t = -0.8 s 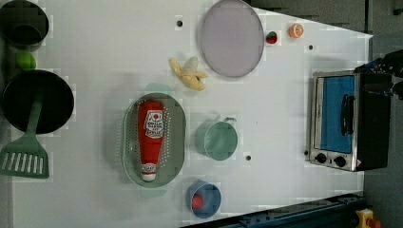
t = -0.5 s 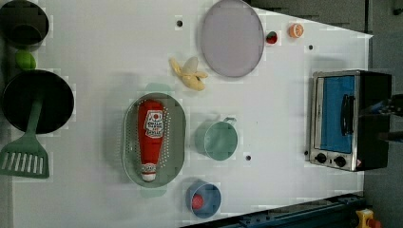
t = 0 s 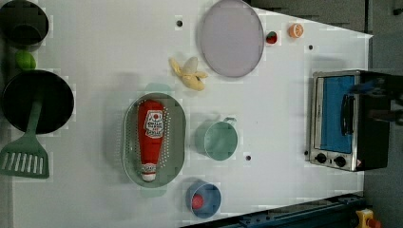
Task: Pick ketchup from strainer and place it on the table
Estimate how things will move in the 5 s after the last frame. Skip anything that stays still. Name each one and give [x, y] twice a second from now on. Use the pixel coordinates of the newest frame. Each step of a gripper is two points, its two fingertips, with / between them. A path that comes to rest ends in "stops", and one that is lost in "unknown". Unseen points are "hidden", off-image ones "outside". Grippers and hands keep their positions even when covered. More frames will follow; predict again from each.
red ketchup bottle: [150, 137] [150, 137] [150, 137] [150, 137] [150, 137] [153, 135] [168, 130] [192, 125] [232, 95] [294, 75] [315, 80]
black robot gripper: [348, 90]/[366, 115] [218, 129]/[224, 134] [164, 150]/[167, 156] [146, 148]/[154, 153] [137, 145]/[151, 148] [140, 141]/[155, 142] [154, 135]/[165, 138] [172, 129]/[184, 135] [213, 98]/[226, 102] [276, 77]/[289, 78] [299, 81]/[311, 82]

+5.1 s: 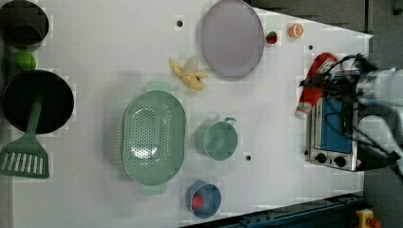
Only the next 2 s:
red ketchup bottle: [316, 83] [277, 116] [257, 118] stops
black robot gripper: [300, 84]/[311, 85] [264, 116]/[276, 117] [258, 112]/[276, 121] [294, 101]/[314, 111] [346, 94]/[366, 105]

